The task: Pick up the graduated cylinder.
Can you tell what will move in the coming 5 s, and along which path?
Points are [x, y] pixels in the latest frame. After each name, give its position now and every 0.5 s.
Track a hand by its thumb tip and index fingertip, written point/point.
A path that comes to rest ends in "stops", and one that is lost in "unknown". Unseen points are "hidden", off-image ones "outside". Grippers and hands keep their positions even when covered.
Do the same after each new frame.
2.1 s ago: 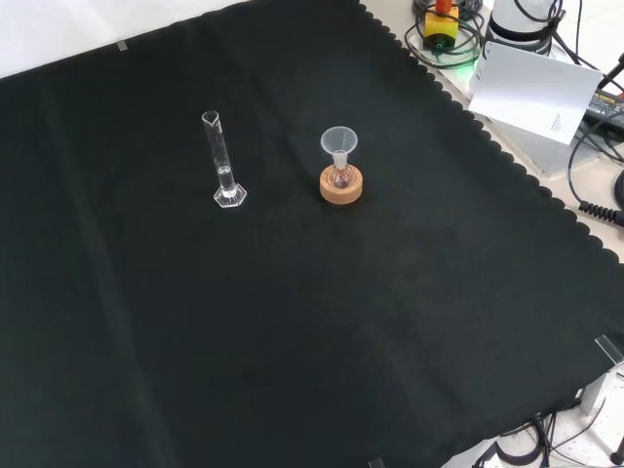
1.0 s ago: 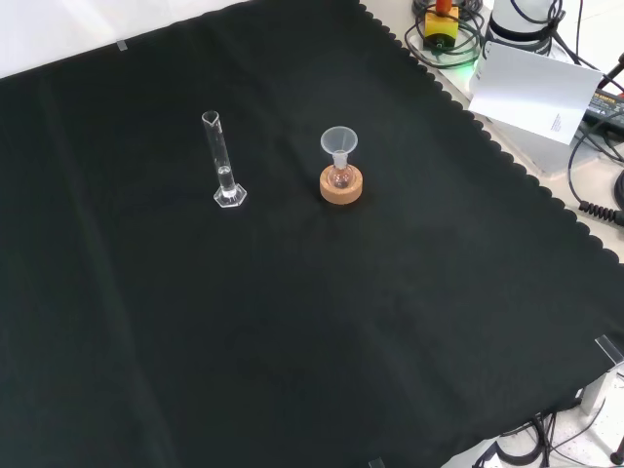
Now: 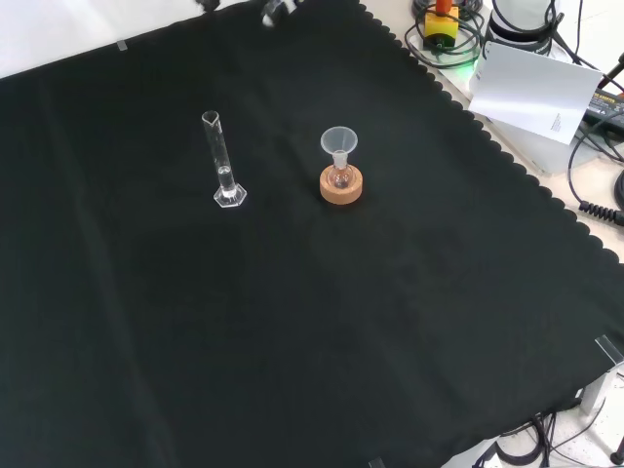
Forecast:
five-fingered robot hand: [267, 23]/[208, 9] [251, 34]/[187, 17] [239, 55]/[171, 38] [235, 86]/[166, 73] [234, 112]/[167, 102] [237, 125]/[173, 121] [239, 135]/[178, 133] [239, 142]/[180, 142] [239, 146]/[181, 148] [238, 150]/[182, 155] [233, 144]/[179, 148]

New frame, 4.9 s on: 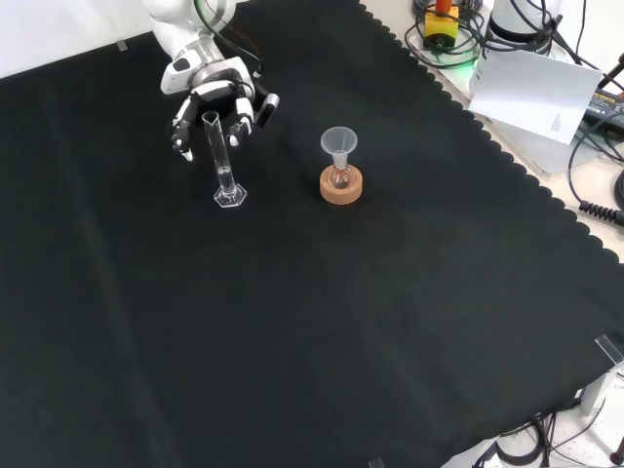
glass graduated cylinder: [221, 161] [221, 161] [221, 161] [221, 161] [221, 161] [221, 161] [221, 161] [221, 161] [223, 156] [227, 155] [234, 138]
five-fingered robot hand: [233, 144]/[178, 148] [236, 147]/[182, 152] [237, 153]/[185, 157] [238, 158]/[189, 163] [238, 163]/[191, 168] [236, 167]/[194, 173] [235, 169]/[197, 176] [234, 167]/[200, 174] [233, 165]/[210, 173] [237, 166]/[217, 173] [245, 154]/[225, 157]

